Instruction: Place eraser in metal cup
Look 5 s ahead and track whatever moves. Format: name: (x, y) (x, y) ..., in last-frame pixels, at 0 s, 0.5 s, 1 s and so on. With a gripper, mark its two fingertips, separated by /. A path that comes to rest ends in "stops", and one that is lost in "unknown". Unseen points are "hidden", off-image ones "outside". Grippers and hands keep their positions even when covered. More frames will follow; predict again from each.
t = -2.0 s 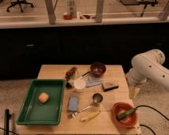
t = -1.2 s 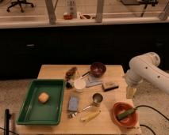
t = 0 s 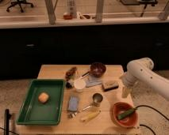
wooden eraser with black felt: (110, 86) (110, 86) (110, 86) (110, 86) (110, 86) (110, 86) (110, 86) (110, 86) (111, 86) (112, 85) (113, 85)
robot's right gripper: (123, 98)/(120, 81) (122, 98)/(119, 82) (121, 97)/(118, 82) (120, 97)/(117, 82) (118, 97)/(116, 82) (117, 96)/(115, 82) (115, 95)/(112, 81) (113, 96)/(108, 82) (111, 93)/(108, 87) (111, 87)/(111, 87) (111, 85)/(111, 84)

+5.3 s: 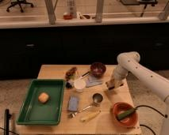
wooden eraser with black felt: (114, 84) (114, 85) (113, 86) (112, 87) (111, 89) (110, 90) (109, 92) (107, 94) (105, 96) (103, 99) (101, 100)
robot's right gripper: (113, 85)/(112, 84) (114, 85)/(113, 84) (114, 86)/(114, 85) (114, 87)/(113, 86) (113, 88)/(112, 88) (110, 90)/(109, 89) (108, 92)/(107, 92) (106, 94)/(105, 93) (104, 96)/(103, 95) (103, 99)/(102, 98) (102, 100)/(101, 99)

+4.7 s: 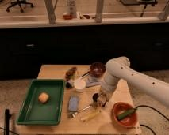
wooden eraser with black felt: (102, 100) (101, 101) (99, 101) (98, 102) (97, 101) (95, 101) (93, 102) (83, 106) (79, 107) stops
metal cup: (97, 100) (97, 100) (97, 100) (97, 100) (97, 100) (97, 100) (96, 101) (92, 103) (90, 105) stops
blue sponge: (73, 103) (73, 103) (73, 103) (73, 103) (73, 103) (73, 103) (73, 103) (71, 104) stops
robot's right gripper: (103, 99)/(102, 99) (102, 101)/(101, 100) (100, 101)/(99, 101) (98, 102)/(97, 101) (98, 102)/(93, 100) (103, 104)/(87, 98) (104, 104)/(86, 97) stops

